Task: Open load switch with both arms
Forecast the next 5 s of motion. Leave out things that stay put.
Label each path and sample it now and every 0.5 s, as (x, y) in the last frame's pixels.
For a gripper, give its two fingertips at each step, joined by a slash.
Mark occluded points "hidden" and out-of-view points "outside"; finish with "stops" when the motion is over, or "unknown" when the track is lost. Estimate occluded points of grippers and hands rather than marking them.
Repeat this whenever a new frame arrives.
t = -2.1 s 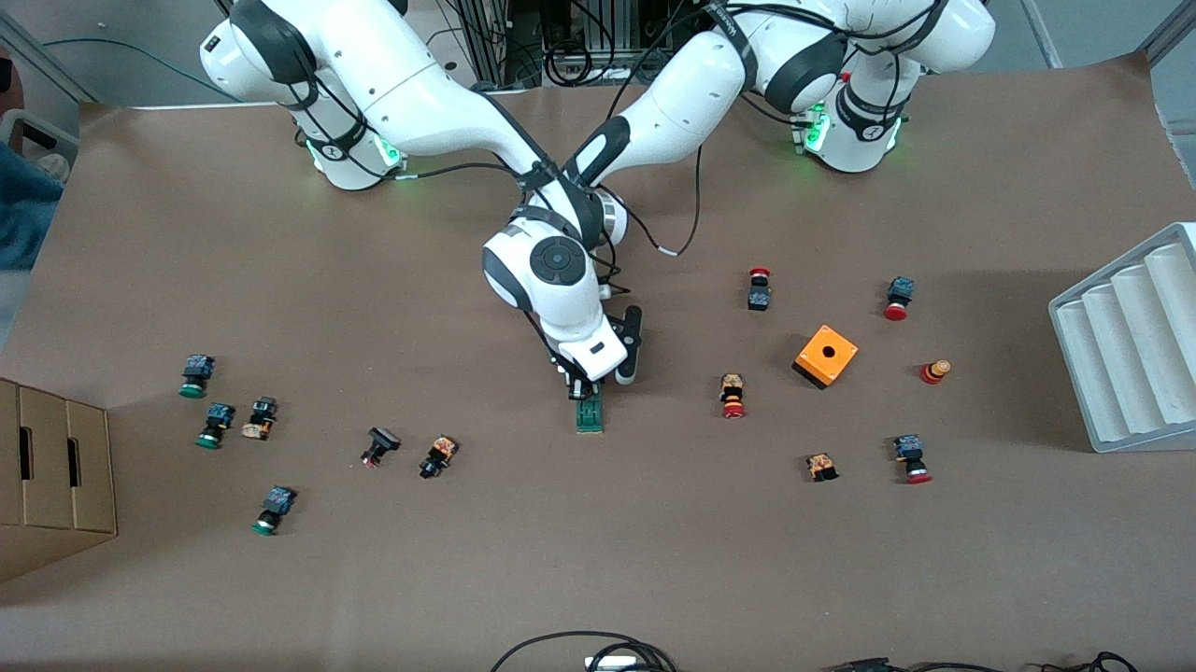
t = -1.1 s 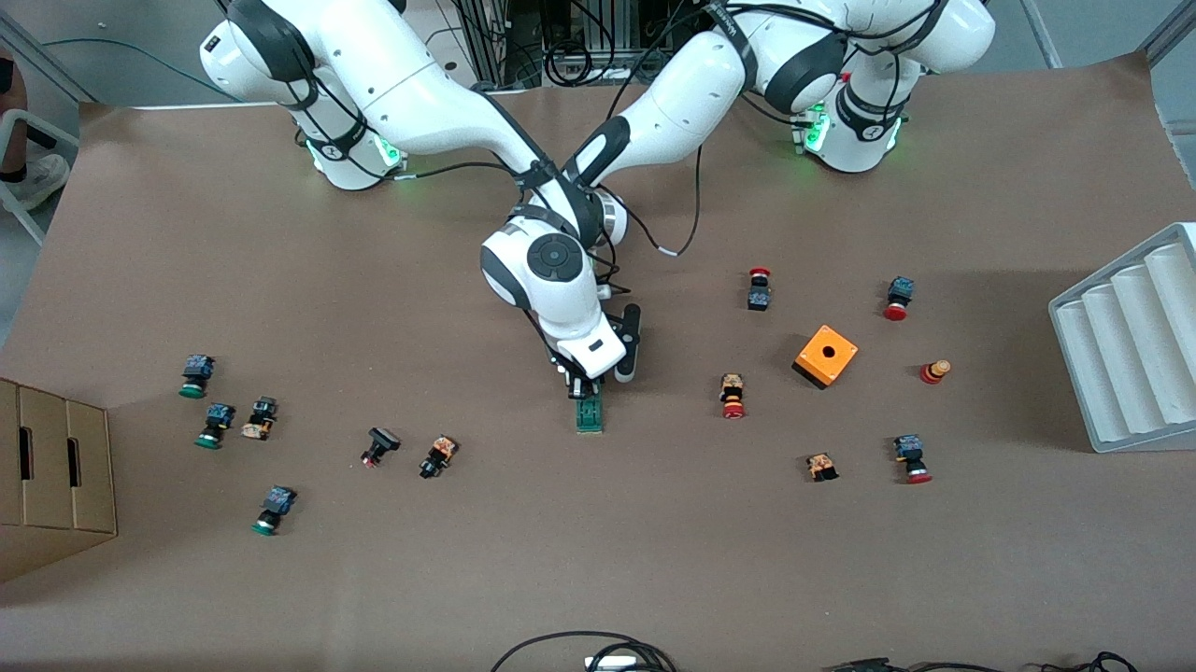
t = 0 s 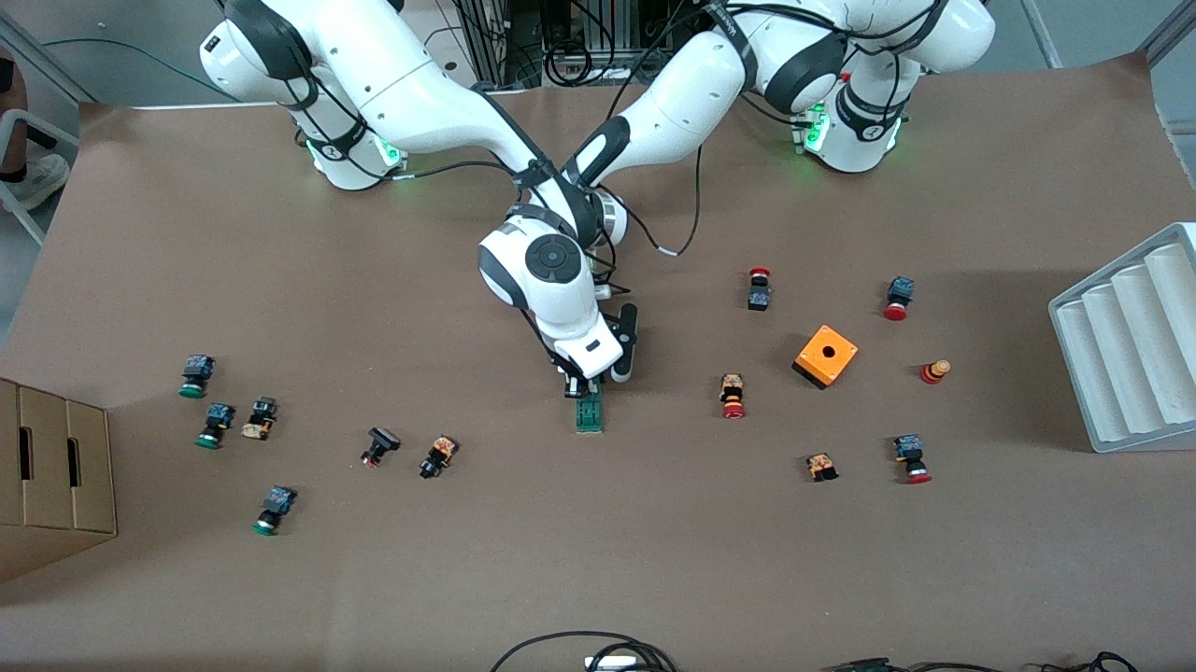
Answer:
robot's right gripper: (586, 392)/(588, 379) (576, 393)/(579, 376) (576, 391)/(579, 377) (578, 389)/(580, 378) (579, 388)/(581, 378) (579, 384)/(581, 374) (580, 383)/(581, 373) (581, 383)/(582, 373) (581, 387)/(585, 366) (580, 401)/(592, 355) (576, 402)/(598, 354)

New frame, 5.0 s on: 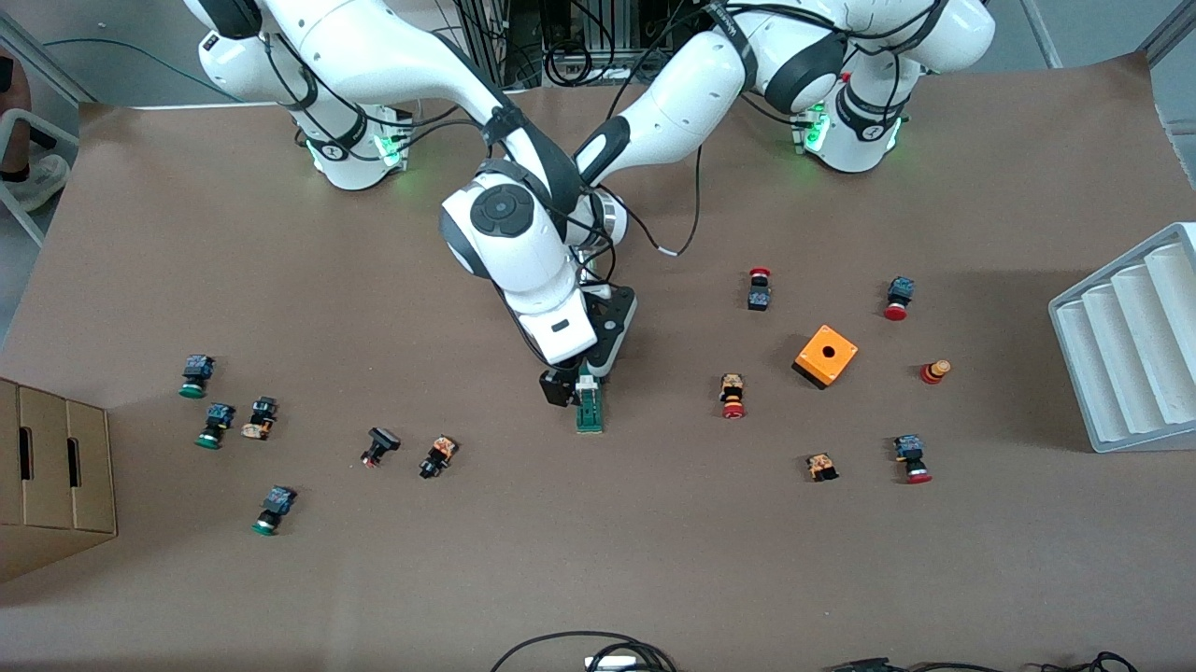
robot's left gripper: (571, 388)/(603, 385) (571, 388)/(604, 385) (571, 388)/(604, 385) (571, 388)/(604, 385) (570, 386)/(607, 381) (566, 376)/(610, 369) (567, 378)/(612, 369) (579, 378)/(624, 371) (602, 378)/(651, 380) (636, 390)/(694, 403) (668, 387)/(731, 403)
robot's right gripper: (576, 402)/(597, 355) (558, 410)/(593, 364) (511, 421)/(565, 381) (374, 431)/(440, 405) (249, 427)/(316, 415) (181, 413)/(244, 409) (158, 391)/(224, 383) (131, 375)/(201, 365) (102, 366)/(176, 358) (108, 360)/(178, 357) (93, 355)/(159, 355)

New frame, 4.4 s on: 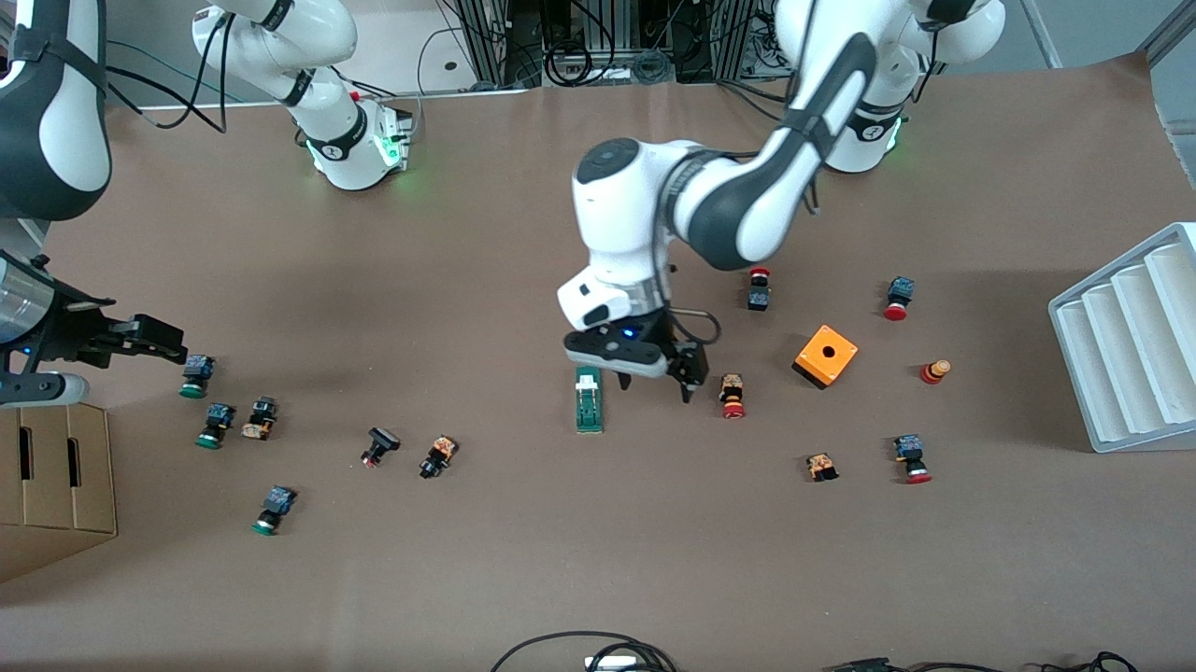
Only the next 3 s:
robot's left gripper: (629, 388)/(685, 399) (661, 390)/(723, 406) (733, 378)/(800, 394) (837, 358)/(911, 371) (921, 323)/(998, 328) (957, 312)/(1036, 317) (959, 313)/(1036, 317)
robot's right gripper: (111, 363)/(181, 359) (89, 354)/(156, 355) (103, 353)/(170, 353) (117, 351)/(183, 349) (125, 350)/(191, 347) stops

